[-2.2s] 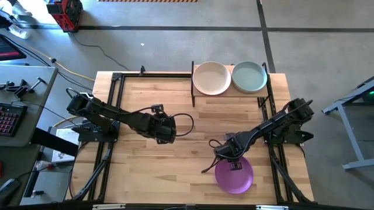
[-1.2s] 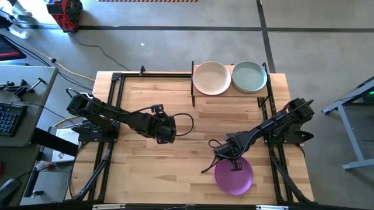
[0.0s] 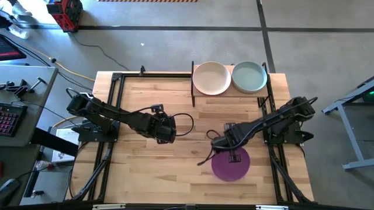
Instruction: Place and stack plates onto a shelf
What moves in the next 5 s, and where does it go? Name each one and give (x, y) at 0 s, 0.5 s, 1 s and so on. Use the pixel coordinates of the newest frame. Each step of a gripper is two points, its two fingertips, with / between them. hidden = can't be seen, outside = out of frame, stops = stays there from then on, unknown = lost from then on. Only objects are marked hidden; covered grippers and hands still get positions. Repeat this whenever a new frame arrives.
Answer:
purple plate: (230, 163) (221, 138) (212, 97) (212, 56) (215, 52) (213, 66) (212, 73) (212, 75) (212, 77) stops
robot's right gripper: (229, 145)/(229, 145) (226, 125)/(226, 125) (224, 85)/(224, 85) (230, 54)/(230, 54) (232, 49)/(232, 49) (231, 64)/(231, 64) (228, 69)/(228, 69) (228, 70)/(228, 70) (228, 71)/(228, 71) (225, 72)/(228, 71) (224, 71)/(227, 70)

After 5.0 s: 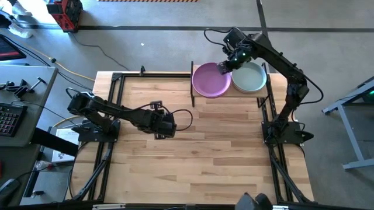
robot's left gripper: (164, 114)/(164, 118) (151, 112)/(152, 117) (149, 113)/(151, 117) (153, 113)/(155, 117) (155, 118)/(156, 122) (153, 120)/(154, 124) (154, 120)/(155, 124) (154, 117)/(154, 122) (153, 117)/(154, 121) stops
robot's right gripper: (224, 71)/(227, 70) (222, 79)/(224, 76) (222, 84)/(224, 80) (227, 101)/(228, 98) (233, 109)/(234, 106) (232, 116)/(233, 113) (229, 120)/(229, 117) (228, 124)/(228, 121) stops

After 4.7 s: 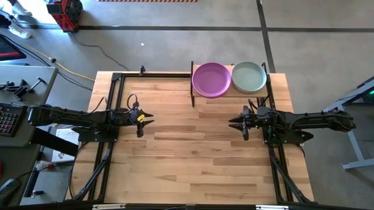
robot's left gripper: (153, 117)/(154, 121) (153, 113)/(153, 117) (150, 109)/(151, 114) (147, 106)/(147, 111) (145, 105)/(145, 110) (145, 108)/(146, 113) stops
robot's right gripper: (229, 125)/(229, 122) (229, 125)/(229, 122) (231, 122)/(231, 119) (234, 120)/(234, 116) (237, 118)/(236, 115) stops

